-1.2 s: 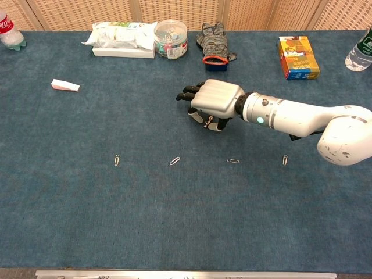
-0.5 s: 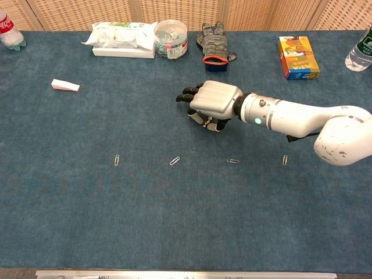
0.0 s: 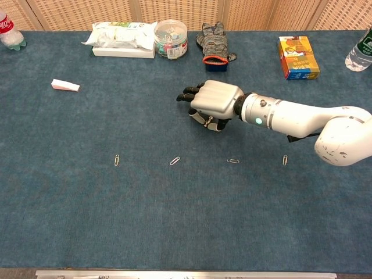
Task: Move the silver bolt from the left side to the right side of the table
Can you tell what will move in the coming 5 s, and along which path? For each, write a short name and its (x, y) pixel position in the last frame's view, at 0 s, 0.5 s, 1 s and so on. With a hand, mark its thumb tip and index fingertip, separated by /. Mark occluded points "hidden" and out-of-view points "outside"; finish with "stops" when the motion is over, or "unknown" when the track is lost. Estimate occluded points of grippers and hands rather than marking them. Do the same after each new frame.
silver bolt: (209, 120) (216, 113) (218, 120) (221, 130) (229, 149) (235, 155) (253, 153) (282, 150) (297, 151) (298, 156) (295, 158)
silver paper clip: (233, 161) (233, 161) (233, 161) (233, 161) (233, 161) (233, 159) (249, 155) (276, 153) (291, 155) (292, 160) (290, 163)
white robot hand: (208, 126)/(205, 123) (213, 120)/(209, 116) (218, 125)/(214, 121) (223, 134)/(219, 130) (232, 153)/(228, 149) (238, 158)/(234, 153) (257, 157)/(253, 151) (287, 154)/(283, 147) (303, 154)/(299, 147) (303, 159)/(300, 152) (300, 161)/(296, 155)

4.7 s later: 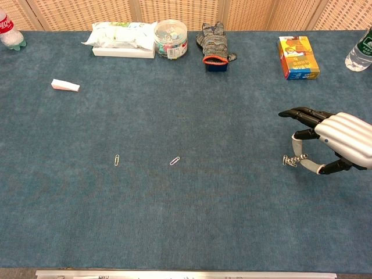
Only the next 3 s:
silver bolt: (297, 159) (294, 158) (316, 122) (320, 119) (317, 126) stops
silver paper clip: (291, 163) (289, 163) (306, 125) (306, 116) (302, 120) stops
pale metal paper clip: (285, 160) (285, 159) (304, 120) (306, 114) (301, 120) stops
white robot hand: (301, 161)/(298, 155) (299, 160)/(295, 155) (323, 127)/(321, 119) (325, 112)/(318, 88) (328, 110)/(318, 75) outside outside

